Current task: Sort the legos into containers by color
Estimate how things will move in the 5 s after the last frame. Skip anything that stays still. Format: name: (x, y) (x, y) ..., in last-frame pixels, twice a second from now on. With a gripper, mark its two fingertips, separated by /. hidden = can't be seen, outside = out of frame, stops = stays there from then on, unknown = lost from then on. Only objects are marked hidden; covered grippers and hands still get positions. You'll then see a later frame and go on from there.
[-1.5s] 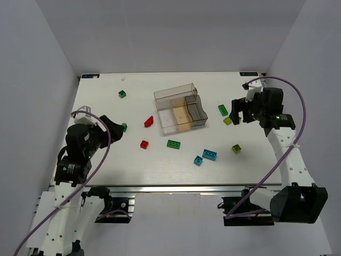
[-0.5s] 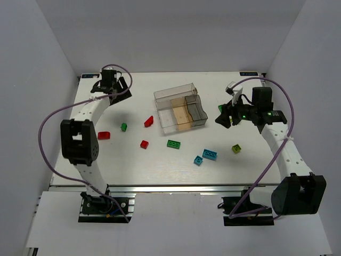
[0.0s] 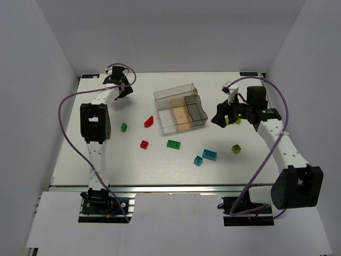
long green brick: (174, 145) (174, 145) (174, 145) (174, 145) (174, 145) (174, 145) (174, 145) hidden (172, 146) (169, 130) (176, 97)
robot's left gripper: (117, 98)/(128, 93) (119, 97)/(126, 93) (125, 99)/(130, 97) (155, 93)/(160, 91) (164, 93)/(169, 91) (161, 94)/(167, 91) (133, 106)/(145, 101) (116, 135)/(128, 128) (114, 141)/(126, 133) (115, 143)/(129, 134) (117, 135)/(131, 126)
robot's right gripper: (212, 120)/(220, 113) (212, 120)/(221, 114) (215, 119)/(216, 118) (212, 123)/(213, 122) (212, 124)/(213, 123) (206, 132)/(213, 123) (182, 150)/(185, 136) (174, 149)/(178, 136) (172, 148)/(174, 144) (172, 140)/(173, 135) (176, 97)/(177, 92)

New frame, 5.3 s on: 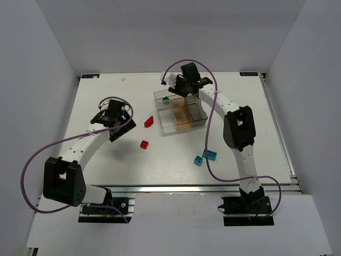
small green brick: hidden hidden hidden (124, 127) (125, 127) (131, 119) hidden (167, 97) stops
robot's left gripper: (118, 136)/(131, 127) (121, 138)/(134, 129) (121, 134)/(134, 127) (119, 130)/(129, 125) (121, 129)/(129, 125) (126, 126)/(130, 124) (151, 87)/(154, 85) (161, 97)/(165, 95) (161, 91)/(164, 89) (133, 106)/(146, 101) (122, 132)/(135, 126)
robot's right gripper: (178, 93)/(179, 87) (178, 95)/(181, 86) (186, 98)/(191, 91) (197, 110)/(202, 103) (204, 110)/(211, 103) (207, 109)/(214, 102) (215, 110)/(216, 110) (216, 111)/(222, 108) (218, 115)/(226, 112) (219, 110)/(229, 106) (222, 112)/(225, 110)

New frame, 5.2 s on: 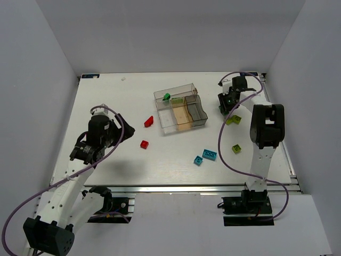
long green brick: (223, 110) (207, 87) (190, 83) (181, 89) (181, 94) stops
small square red brick: (144, 145) (144, 145) (144, 145) (144, 145) (144, 145) (144, 145) (145, 143) (151, 135) (165, 105) (164, 115) (164, 115)
robot's left gripper: (120, 136)/(133, 129) (115, 144)/(129, 136) (116, 150)/(129, 141) (120, 150)/(132, 141) (133, 152)/(140, 147) (137, 153)/(148, 144) (142, 145)/(148, 140) (148, 134)/(153, 131) (163, 107)/(169, 103) (160, 106)/(167, 102) (118, 131)/(131, 122)
robot's right gripper: (223, 112)/(227, 110) (213, 90)/(216, 85) (187, 87)/(189, 82) (182, 91)/(184, 81) (187, 87)/(189, 85) (201, 116)/(208, 108) (207, 120)/(214, 113) (209, 122)/(217, 116) (209, 124)/(217, 118) (207, 131)/(212, 122) (175, 127)/(173, 114)

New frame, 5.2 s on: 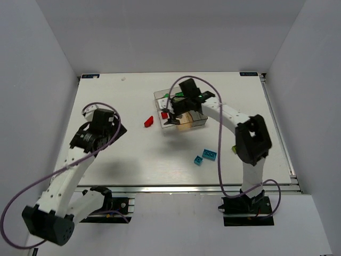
sloped red brick: (149, 122) (149, 122) hidden (149, 111) (167, 112) (167, 122) (167, 122) (167, 122) (168, 123) (170, 126) (170, 128)
rectangular red brick: hidden hidden hidden hidden hidden hidden (105, 135) (119, 128) (154, 116) (165, 120) (165, 121)
robot's left gripper: (110, 139)/(123, 129) (101, 153)/(114, 141) (103, 156)/(115, 144) (105, 158)/(117, 145) (102, 148)/(114, 135) (100, 145)/(110, 133) (103, 137)/(107, 131) (116, 132)/(119, 127) (158, 115)/(162, 113) (159, 115)/(169, 111) (152, 118)/(161, 115)
robot's right gripper: (164, 124)/(160, 111) (149, 127)/(145, 116) (147, 123)/(145, 120) (148, 107)/(148, 103) (165, 112)/(166, 108) (170, 117)/(173, 108) (187, 121)/(190, 112) (201, 119)/(202, 119) (210, 126)/(213, 123) (212, 140)/(220, 131) (212, 163)/(216, 150)

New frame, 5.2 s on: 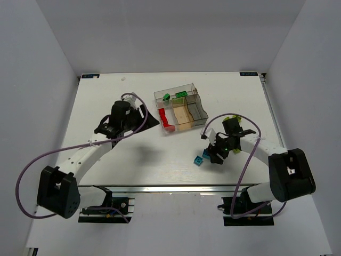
long blue brick: (209, 155) (206, 143) (187, 115) (182, 110) (181, 110) (183, 111) hidden hidden (183, 111) stops
small blue brick: (198, 161) (198, 161) (198, 161) hidden hidden hidden hidden hidden (180, 114) hidden (177, 115)
lime green brick: (236, 149) (236, 149) (236, 149) (236, 149) (236, 149) (236, 149) (236, 149) (236, 149) (236, 149) hidden (213, 112)
robot's left gripper: (149, 126)/(159, 122) (161, 139)/(170, 136) (173, 151)/(185, 152) (183, 150)/(196, 155) (196, 151)/(208, 159) (194, 156)/(203, 162) (194, 144)/(200, 146) (184, 105)/(190, 106) (174, 107)/(184, 109) (172, 110)/(186, 111) (166, 136)/(178, 137)
robot's right gripper: (211, 161)/(215, 151) (211, 152)/(213, 147) (188, 112)/(191, 108) (184, 115)/(191, 109) (199, 110)/(207, 106) (216, 110)/(224, 108) (225, 125)/(225, 125) (226, 131)/(235, 127) (227, 142)/(238, 137) (234, 151)/(239, 148) (225, 133)/(229, 129)

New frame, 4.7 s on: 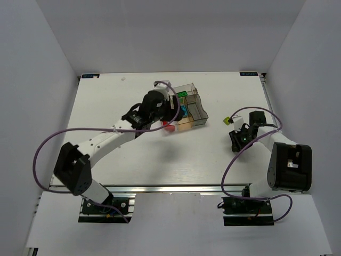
lime green brick: hidden (213, 112) (197, 114) (196, 112) stops
lime green brick: hidden (236, 119) (236, 119) (236, 119) (236, 119) hidden hidden hidden (197, 116) stops
robot's left gripper: (171, 112)/(184, 113) (163, 146)/(175, 145) (167, 147)/(179, 147) stops
robot's right gripper: (233, 150)/(238, 147) (211, 115)/(215, 112) (197, 112)/(202, 108) (217, 106)/(222, 103) (234, 121)/(240, 114) (236, 121)/(239, 117) (224, 112)/(227, 108) (197, 102)/(200, 98) (203, 106)/(206, 103) (221, 119)/(230, 113) (226, 122)/(229, 119)

